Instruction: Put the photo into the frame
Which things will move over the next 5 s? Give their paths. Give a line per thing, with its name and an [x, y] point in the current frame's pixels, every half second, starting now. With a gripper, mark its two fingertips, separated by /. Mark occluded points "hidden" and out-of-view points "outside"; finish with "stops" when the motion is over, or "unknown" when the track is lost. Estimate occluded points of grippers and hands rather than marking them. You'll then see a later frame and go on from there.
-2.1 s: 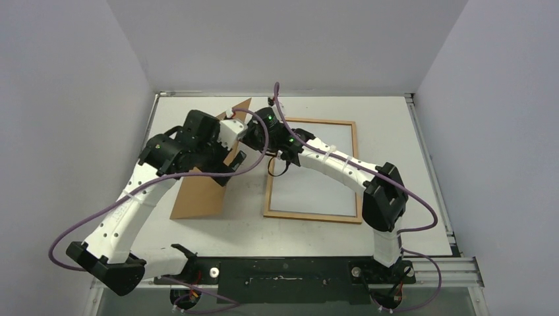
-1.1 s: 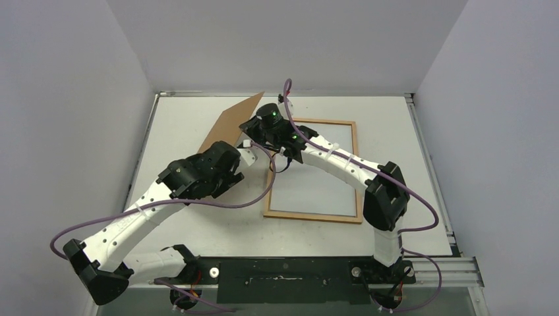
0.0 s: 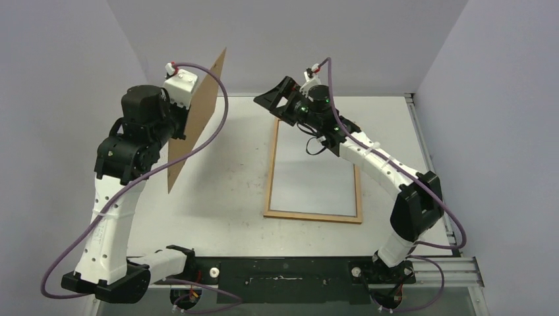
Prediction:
brown backing board: [194, 120] [218, 103] [229, 69] [233, 66] [235, 66] [236, 78] [249, 90] [276, 112] [300, 145] [311, 155] [319, 154]
robot's left gripper: [182, 114]/[184, 115] [194, 101]/[196, 101] [185, 82]/[188, 83] [184, 81]/[186, 82] [185, 82]/[187, 83] [182, 85]/[184, 85] [177, 100]/[204, 103] [179, 114]/[209, 117] [191, 124]/[217, 126] [217, 139]/[240, 144] [242, 152]/[258, 155]
robot's right gripper: [255, 100]/[270, 111] [252, 123]/[264, 130] [242, 123]/[246, 128] [250, 106]/[245, 108] [254, 87]/[245, 89] [271, 89]/[269, 90] [296, 95]/[295, 95] [310, 100]/[310, 100] [334, 130]/[335, 131] [341, 143]/[342, 144] [347, 138]/[348, 139]

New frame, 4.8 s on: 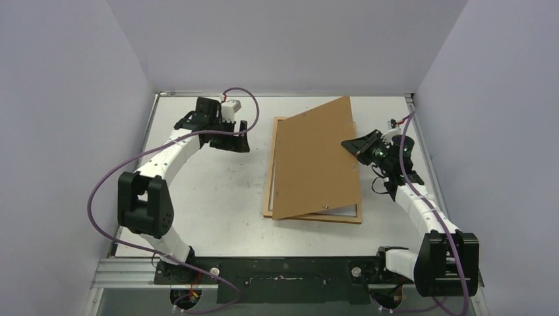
brown backing board: [316, 160] [319, 154] [316, 158] [315, 158] [315, 159] [315, 159] [315, 160] [314, 161] [313, 165] [312, 168] [311, 170]
robot's left gripper: [231, 146]/[249, 150] [250, 157]/[266, 159] [257, 158]/[268, 159] [262, 160]/[268, 160] [264, 161]/[270, 161] [266, 163]/[270, 163] stops
robot's right gripper: [343, 142]/[344, 143] [346, 141]/[347, 142] [344, 142]/[345, 143] [343, 144]/[344, 146] [343, 143]/[344, 145] [343, 144]/[343, 145] [343, 146]/[343, 147] [343, 151]/[343, 152] [336, 157]/[348, 163] [330, 162]/[353, 168] [333, 167]/[356, 170]

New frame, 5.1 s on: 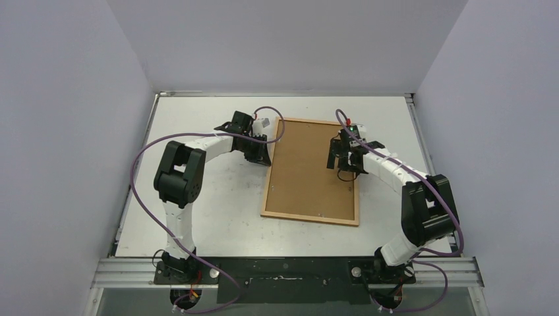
robot's right gripper: [333, 166]/[356, 170] [326, 141]/[350, 145] [305, 138]/[325, 142] [280, 171]/[298, 172] [267, 181]/[283, 179] [264, 187]/[279, 184] [260, 187]/[274, 184] [258, 189]/[272, 186] [258, 190]/[272, 186] [262, 197]/[276, 193] [258, 194]/[272, 190]

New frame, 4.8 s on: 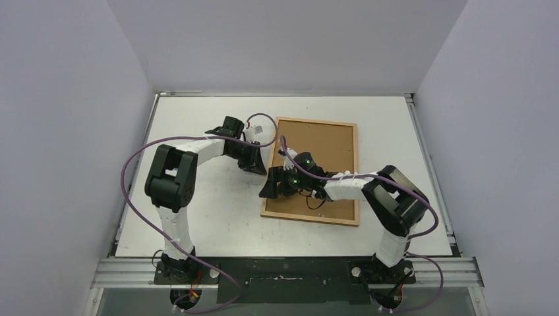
robot's left gripper: [264, 173]/[266, 173] [264, 174]/[266, 173] [265, 174]/[266, 173] [265, 174]/[266, 174] [265, 174]/[267, 174] [265, 175]/[266, 175] [265, 175]/[266, 175] [265, 175]/[266, 175] [266, 176]/[266, 176] [266, 178]/[267, 178] [277, 184]/[278, 184]
robot's right gripper: [260, 195]/[274, 191] [257, 193]/[270, 189] [256, 190]/[269, 187] [260, 190]/[274, 185] [260, 200]/[276, 192] [258, 202]/[276, 192] [254, 199]/[271, 189] [253, 198]/[270, 188] [252, 196]/[269, 186] [254, 192]/[274, 183] [288, 166]/[309, 168]

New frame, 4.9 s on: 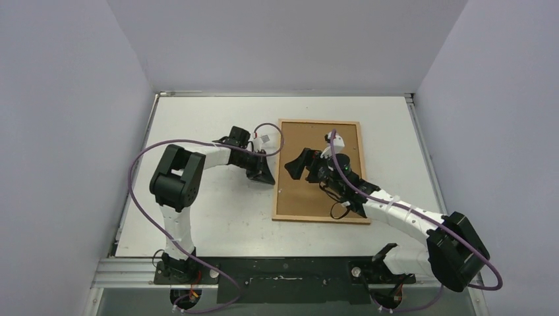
brown backing board: [321, 171] [324, 172] [325, 172] [318, 175] [302, 181] [296, 186] [296, 185] [295, 183] [293, 180] [288, 169] [288, 169]
wooden picture frame: [321, 171] [324, 172] [325, 172] [318, 175] [302, 181] [296, 186] [296, 185] [295, 183] [293, 180] [288, 169] [288, 169]
robot's left gripper: [275, 183]/[275, 182] [242, 144]/[250, 140] [215, 144]/[223, 139] [214, 146]/[222, 141] [212, 148]/[219, 142] [225, 144]/[234, 142] [246, 142]/[254, 145] [244, 144]/[250, 147] [241, 140]/[245, 141] [235, 135]/[240, 136] [235, 135]/[240, 137]
robot's right gripper: [286, 165]/[306, 166] [278, 152]/[298, 153] [270, 162]/[288, 159] [273, 161]/[282, 160] [252, 182]/[257, 178] [255, 176]/[274, 168] [275, 197]/[294, 192] [275, 197]/[293, 193] [272, 198]/[290, 193] [265, 198]/[280, 194] [260, 202]/[273, 201]

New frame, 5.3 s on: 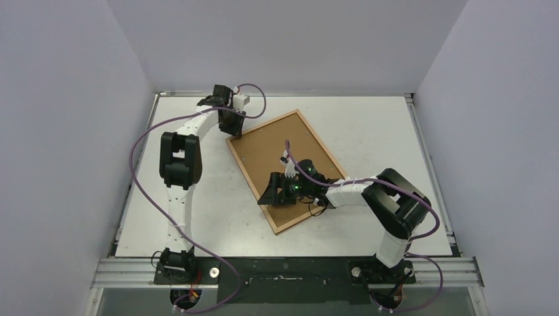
robot's left gripper: [235, 135]/[240, 136] [235, 135]/[240, 137] [234, 136]/[239, 137] [233, 136]/[238, 137] [232, 138]/[237, 139] [232, 138]/[237, 140] [233, 142]/[238, 143] [235, 147]/[239, 147] [235, 147]/[239, 148] [235, 148]/[239, 149] [230, 145]/[240, 146]
robot's right gripper: [258, 203]/[271, 203] [257, 204]/[269, 205] [254, 205]/[266, 206] [252, 205]/[263, 205] [257, 193]/[270, 190] [262, 207]/[275, 204] [253, 179]/[266, 176] [241, 167]/[254, 163] [232, 171]/[244, 166] stops

